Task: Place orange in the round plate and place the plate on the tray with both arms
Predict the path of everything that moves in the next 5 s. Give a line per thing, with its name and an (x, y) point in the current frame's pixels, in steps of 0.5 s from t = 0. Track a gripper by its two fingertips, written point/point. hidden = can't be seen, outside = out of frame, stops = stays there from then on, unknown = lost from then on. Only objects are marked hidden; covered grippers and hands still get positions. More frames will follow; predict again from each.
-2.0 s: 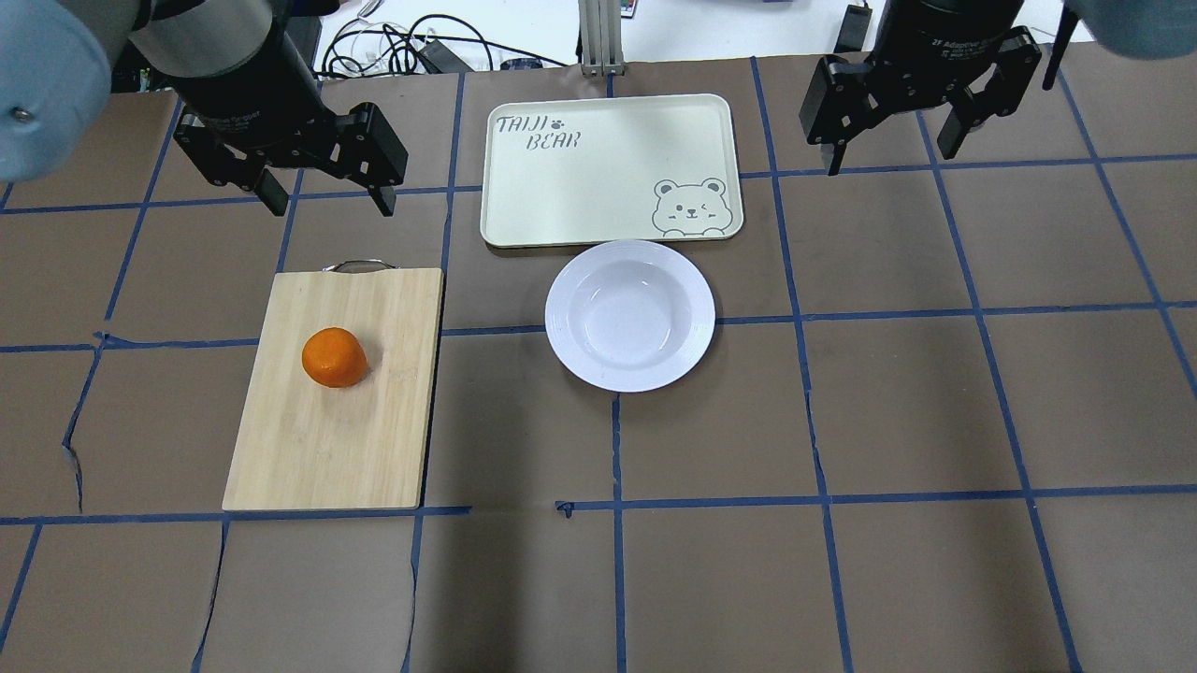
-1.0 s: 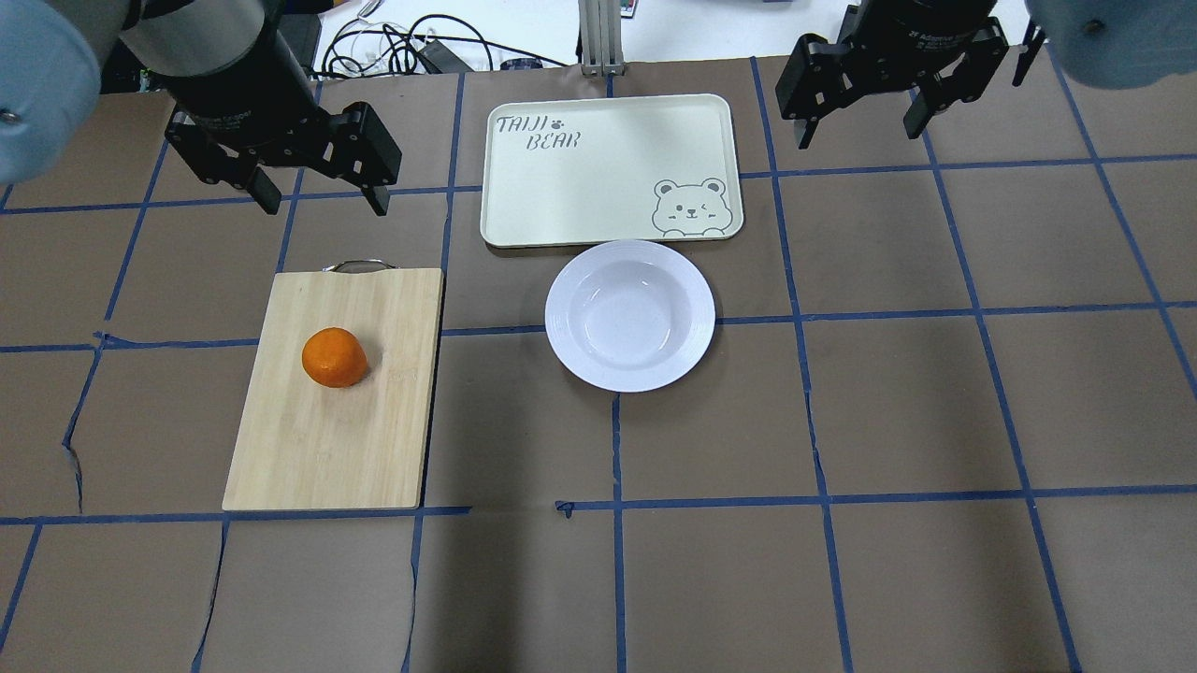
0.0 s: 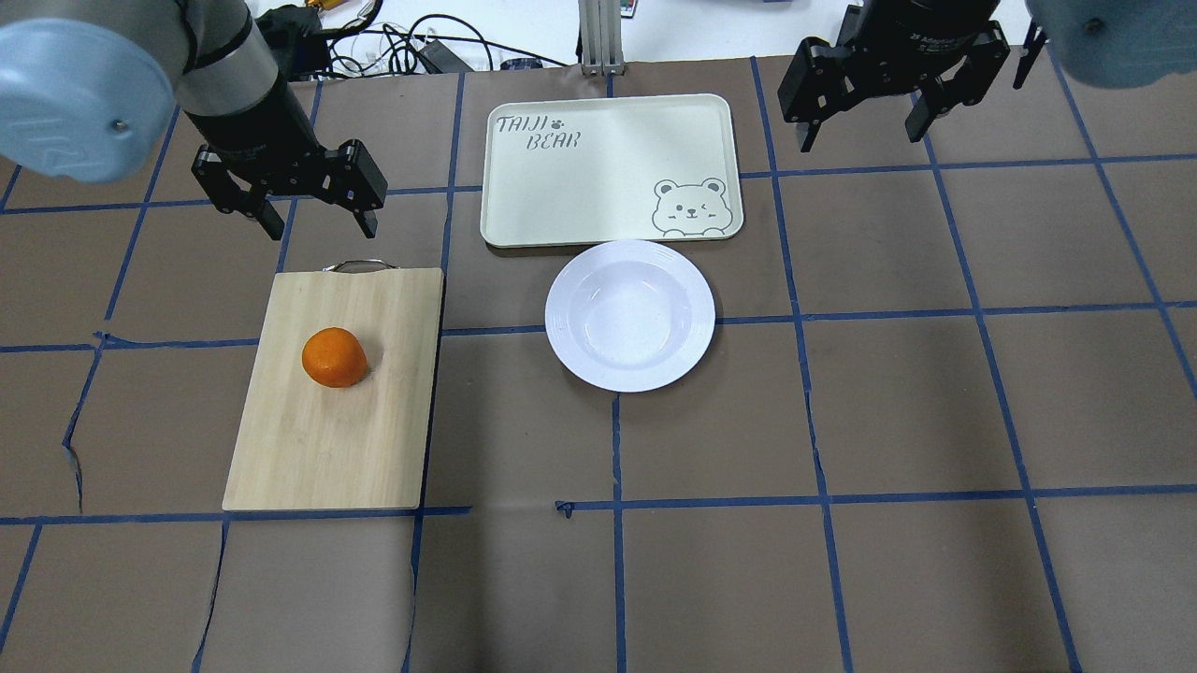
orange: (335, 357) (335, 357) (334, 353) (331, 337) (329, 325) (492, 312) (604, 318) (617, 326) stops
robot's left gripper: (282, 234)/(367, 232) (286, 295)/(359, 295) (292, 344)/(360, 345) (305, 361)/(359, 364) (326, 318)/(380, 317) (487, 315)/(542, 307) (588, 326)/(641, 316) (591, 335)/(651, 325) (577, 290)/(646, 281) (462, 280)/(549, 277) (318, 264)/(417, 259)
robot's right gripper: (806, 144)/(906, 136) (807, 146)/(906, 138) (807, 149)/(907, 141) (808, 150)/(907, 142) (807, 151)/(906, 143) (808, 152)/(907, 144) (808, 154)/(908, 146) (808, 157)/(907, 149) (797, 156)/(892, 153) (752, 188)/(823, 205) (719, 270)/(771, 289)

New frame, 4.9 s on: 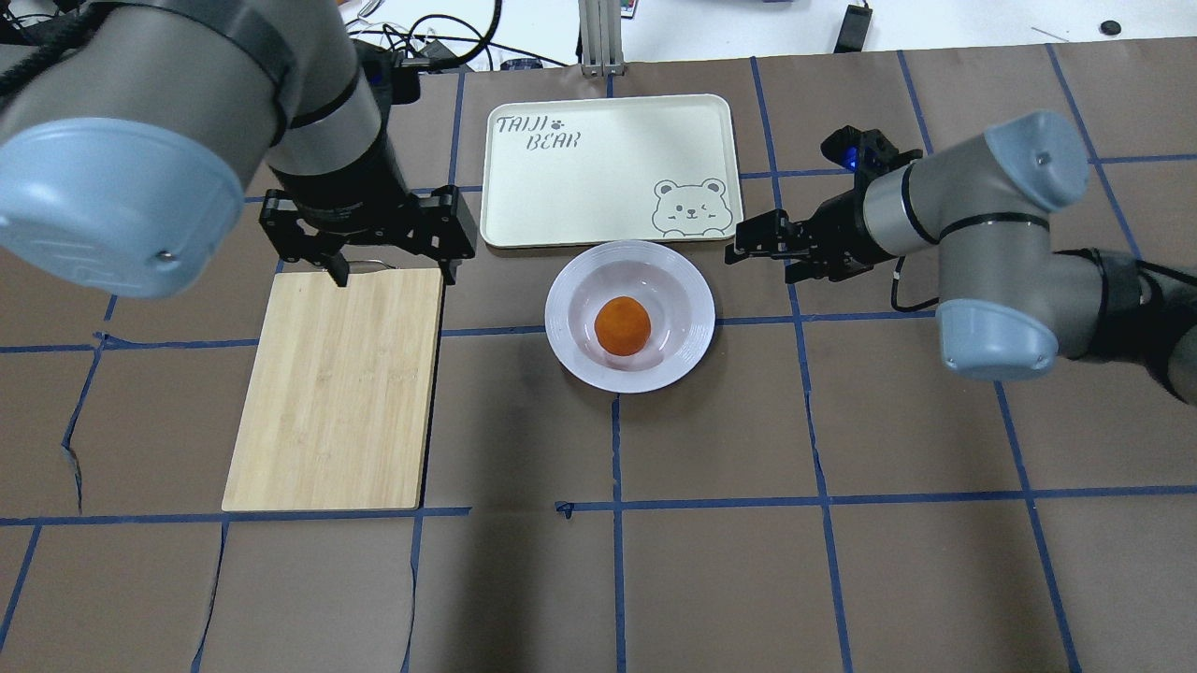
orange: (623, 325) (624, 324) (625, 323) (625, 323) (625, 323) (616, 321) (603, 325) (592, 316) (592, 262) (602, 196) (604, 129)
white round plate: (630, 316) (630, 316) (630, 316) (630, 316) (630, 316) (623, 312) (617, 306) (618, 294) (625, 256) (628, 200) (627, 131)
robot's left gripper: (352, 275)/(450, 273) (293, 241)/(393, 234) stops
robot's right gripper: (730, 252)/(786, 271) (693, 290)/(736, 310) (683, 313)/(722, 329) (672, 324)/(704, 340) (658, 333)/(688, 349) (654, 342)/(675, 351) (661, 340)/(666, 343) (664, 332)/(667, 334) (664, 289)/(667, 293) (670, 190)/(672, 195) (664, 160)/(666, 165)

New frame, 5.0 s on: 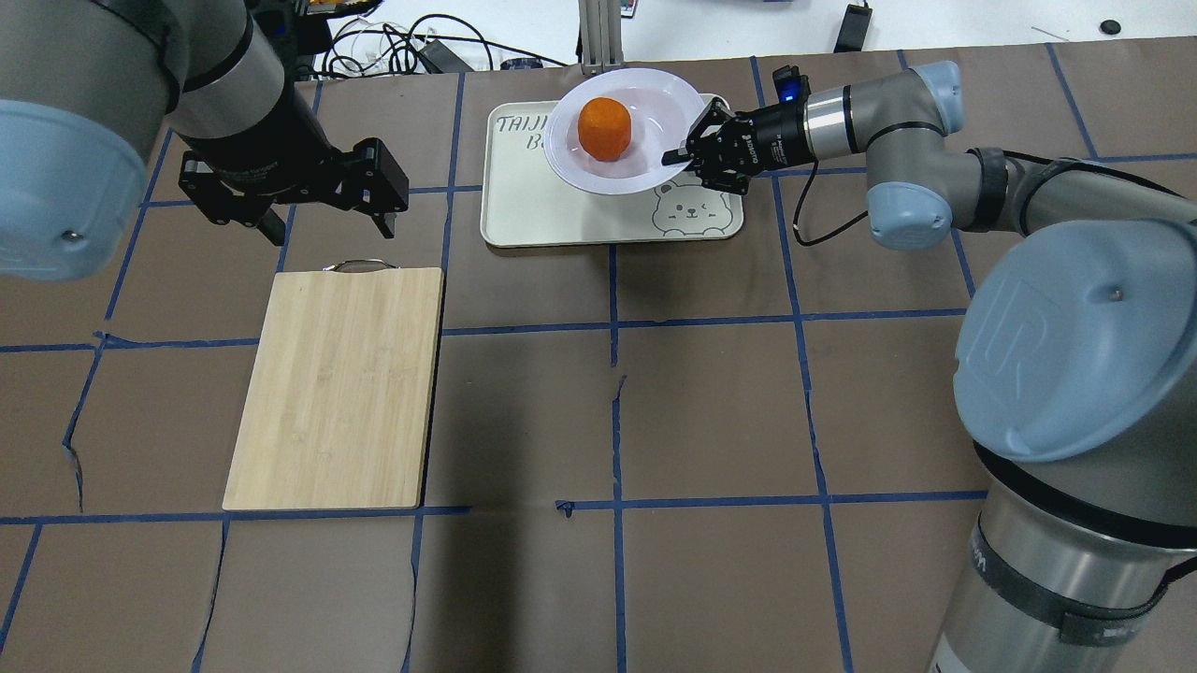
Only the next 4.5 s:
orange: (604, 129) (601, 142) (591, 155) (605, 143) (635, 149) (645, 158) stops
white round plate: (627, 131) (623, 145) (621, 161) stops
robot's right gripper: (664, 160)/(666, 165) (658, 174)/(660, 179) (659, 182)/(663, 190) (665, 170)/(679, 195) (724, 148)/(749, 173) (769, 135)/(813, 154) (787, 143)/(857, 148) (806, 180)/(889, 181) (803, 138)/(901, 138) (810, 142)/(910, 136)

